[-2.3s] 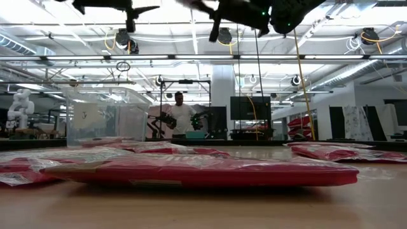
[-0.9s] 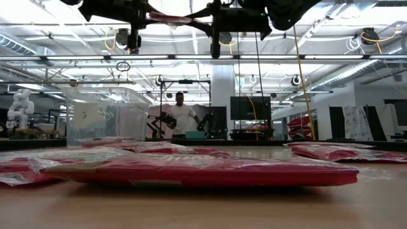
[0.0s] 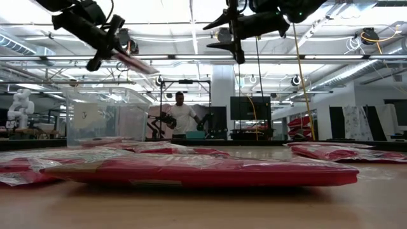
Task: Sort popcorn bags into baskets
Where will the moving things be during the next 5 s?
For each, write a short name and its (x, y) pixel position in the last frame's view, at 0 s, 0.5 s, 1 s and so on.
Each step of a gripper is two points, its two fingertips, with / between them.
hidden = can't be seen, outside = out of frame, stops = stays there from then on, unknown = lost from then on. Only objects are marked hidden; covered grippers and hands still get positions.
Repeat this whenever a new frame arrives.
red popcorn bag: (135, 63) (116, 93) (114, 112) (106, 125) (105, 136) stops
red popcorn bag: (329, 146) (329, 146) (329, 146) (329, 146) (329, 146) (329, 146) (329, 146) (317, 146) (300, 147) stops
robot's left gripper: (131, 61)/(131, 60) (111, 86)/(113, 85) (109, 104)/(112, 103) (101, 104)/(111, 100) (112, 78)/(118, 75) (136, 63)/(140, 58) (155, 49)/(158, 43) (158, 46)/(162, 39) (159, 44)/(164, 38) (166, 53)/(170, 48) (174, 46)/(179, 39)
robot's right gripper: (204, 29)/(207, 45) (207, 33)/(210, 48) (206, 33)/(210, 48) (205, 31)/(208, 47) (205, 33)/(209, 48) (272, 82)/(285, 87) (292, 111)/(303, 113) (296, 143)/(305, 146) (278, 121)/(285, 127) (278, 119)/(286, 126) (272, 138)/(282, 146)

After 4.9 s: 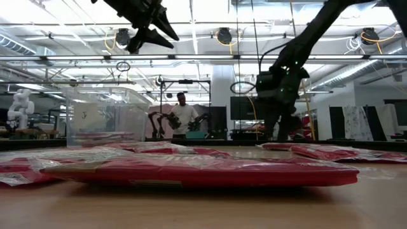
red popcorn bag: (300, 147) (294, 141) (288, 135) (282, 130) (273, 120) (264, 111) (251, 92) (222, 34) (215, 7) (214, 4) (212, 8)
robot's left gripper: (174, 47)/(178, 40) (174, 46)/(179, 39) (177, 59)/(182, 54) (208, 84)/(217, 71) (232, 105)/(243, 91) (241, 112)/(246, 106) (237, 80)/(237, 79) (208, 28)/(208, 27) (199, 3)/(199, 1) (202, 2)/(203, 0) (195, 15)/(199, 4)
robot's right gripper: (268, 133)/(279, 142) (280, 142)/(285, 148) (277, 141)/(277, 141) (261, 113)/(261, 113) (255, 108)/(255, 108) (244, 100)/(244, 100) (241, 72)/(243, 76) (237, 13)/(239, 24) outside/(220, 14) outside/(222, 7) (225, 9)/(225, 10)

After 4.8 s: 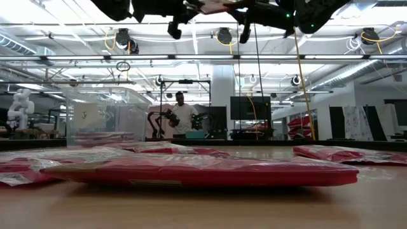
red popcorn bag: (213, 4) (209, 14) (206, 24) (205, 27) (188, 35) (153, 57) (120, 81) (112, 101) (105, 112) (100, 117) (101, 126)
robot's left gripper: (203, 8)/(204, 2) (179, 29)/(184, 12) (194, 31)/(197, 16) (197, 24)/(198, 20) (185, 28)/(185, 27) (141, 55)/(142, 54) (114, 74)/(115, 73) (107, 97)/(108, 96) (101, 101)/(106, 100) (96, 102)/(105, 100) (97, 105)/(102, 105)
robot's right gripper: (224, 5)/(224, 7) (222, 26)/(222, 27) (219, 23)/(219, 24) (219, 26)/(219, 27) (221, 29)/(221, 37) (224, 29)/(223, 39) stops

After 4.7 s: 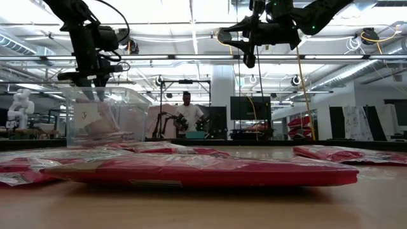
red popcorn bag: (99, 119) (102, 130) stops
red popcorn bag: (354, 155) (354, 155) (354, 155) (354, 155) (354, 155) (354, 155) (354, 155) (349, 155) (288, 145) (258, 134) (245, 151)
robot's left gripper: (95, 102)/(103, 101) (98, 104)/(105, 103) (133, 94)/(138, 91) (169, 65)/(173, 59) (168, 54)/(170, 46) (154, 52)/(155, 43) (138, 55)/(138, 45) (139, 53)/(140, 44) (154, 53)/(156, 45) (192, 65)/(195, 57) (207, 87)/(212, 74)
robot's right gripper: (224, 31)/(223, 41) (224, 31)/(223, 40) (226, 43)/(226, 52) (262, 57)/(269, 65) (321, 66)/(335, 72) (345, 80)/(367, 85) (356, 141)/(392, 151) (349, 154)/(377, 162) (304, 140)/(305, 140) (266, 116)/(266, 116) (267, 116)/(268, 118)

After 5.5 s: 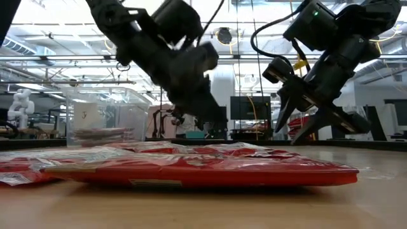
red popcorn bag: (245, 151) (247, 151) (249, 151) (252, 135) (241, 82) (235, 31) (230, 17) (225, 25) (221, 24) (219, 22) (206, 27)
robot's left gripper: (225, 122)/(225, 122) (217, 156)/(217, 156) (215, 157)/(215, 157) (214, 153)/(214, 153) (197, 63)/(197, 62) (183, 27)/(183, 25) (182, 12)/outside (177, 39)/(187, 18) (205, 29)/(207, 16) (207, 23)/(208, 20) (196, 18)/(196, 17)
robot's right gripper: (277, 134)/(292, 145) (276, 143)/(294, 155) (263, 143)/(279, 156) (237, 132)/(245, 141) (233, 86)/(234, 88) (240, 31)/(240, 32) (238, 22)/(238, 22) (235, 30)/(235, 29) (232, 31)/(232, 30) (232, 31)/(232, 28) (232, 30)/(234, 25)

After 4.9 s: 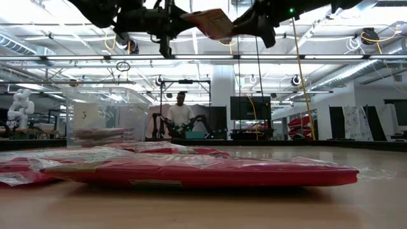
red popcorn bag: (211, 24) (183, 38) (155, 52) (127, 66) (109, 87) (109, 108) (106, 118) (100, 128) stops
robot's left gripper: (199, 21)/(199, 19) (180, 20)/(180, 18) (151, 35)/(152, 33) (116, 58)/(118, 57) (98, 76)/(100, 75) (103, 97)/(105, 96) (95, 107)/(100, 104) (96, 97)/(105, 93) (107, 80)/(115, 75) (119, 69)/(125, 61) (121, 53)/(126, 42)
robot's right gripper: (232, 31)/(233, 24) (231, 30)/(236, 31) (234, 46)/(240, 52) (236, 54)/(243, 62) (237, 56)/(244, 64) (240, 59)/(246, 66) (240, 60)/(246, 67) (238, 59)/(243, 67) (244, 65)/(249, 75) (264, 46)/(273, 58) (361, 36)/(384, 44)

